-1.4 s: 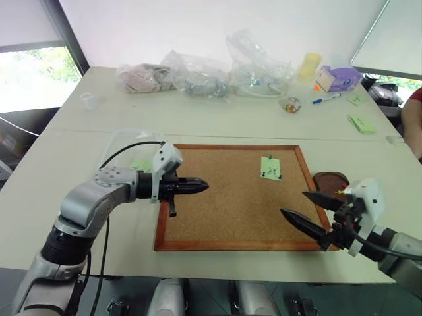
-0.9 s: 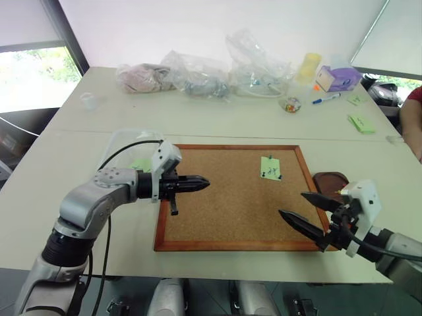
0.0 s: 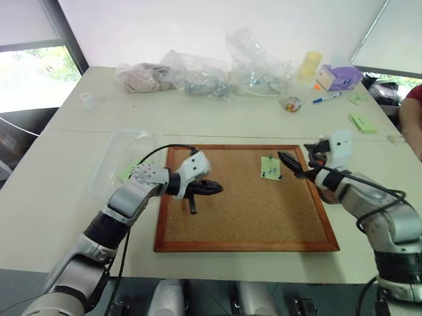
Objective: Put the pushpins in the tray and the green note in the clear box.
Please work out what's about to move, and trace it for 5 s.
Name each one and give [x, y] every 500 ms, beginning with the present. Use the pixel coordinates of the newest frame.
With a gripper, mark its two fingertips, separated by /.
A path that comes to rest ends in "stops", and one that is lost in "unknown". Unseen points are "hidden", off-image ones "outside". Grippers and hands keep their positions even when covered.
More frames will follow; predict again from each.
right gripper: [278, 151]/[304, 145] [274, 153]/[292, 148] [270, 154]/[280, 151] [266, 155]/[270, 154] [282, 138]/[285, 137] [338, 170]/[342, 169] [338, 182]/[341, 181] [324, 181]/[348, 179] [294, 177]/[322, 172] [276, 175]/[303, 171] [277, 175]/[295, 172]

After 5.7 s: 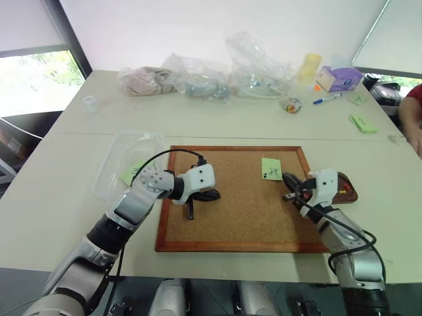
green paper note: [272, 169] [271, 169] [270, 169] [270, 169] [270, 169] [270, 169] [272, 167] [282, 151] [289, 148] [283, 146] [275, 144]
blue pushpin: [284, 175] hidden hidden hidden hidden [326, 178] [326, 178] hidden hidden hidden hidden
blue pushpin: [265, 175] [264, 175] [264, 175] [264, 175] [264, 175] [264, 175] [265, 172] [274, 159] [281, 154] [279, 148] [279, 143]
left gripper: [220, 196]/[219, 197] [220, 196]/[219, 197] [220, 196]/[219, 197] [220, 196]/[218, 197] [220, 196]/[219, 197] [220, 196]/[218, 197] [220, 196]/[218, 197] [220, 196]/[219, 197] [249, 115]/[241, 116] [264, 124]/[255, 129] [270, 131]/[265, 135]
right gripper: [282, 174]/[286, 173] [317, 172]/[320, 171] [330, 180]/[336, 178] [306, 169]/[330, 163] [268, 172]/[294, 164] [254, 178]/[272, 171] [263, 172]/[267, 171] [272, 158]/[275, 157] [279, 153]/[282, 152] [278, 147]/[281, 146] [277, 143]/[280, 141]

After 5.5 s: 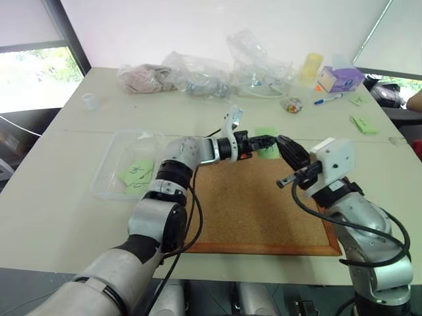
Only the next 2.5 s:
green paper note: [268, 143] [262, 153] [264, 154] [251, 145] [185, 97] [125, 160]
blue pushpin: [278, 138] hidden hidden hidden hidden [336, 186]
left gripper: [276, 139]/[274, 140] [275, 150]/[273, 151] [277, 151]/[275, 151] [265, 141]/[264, 142] [198, 94]/[196, 96] [135, 159]/[133, 160]
right gripper: [276, 138]/[280, 136] [339, 171]/[343, 170] [336, 183]/[344, 181] [319, 171]/[346, 169] [288, 139]/[320, 124] [213, 190]/[231, 166]

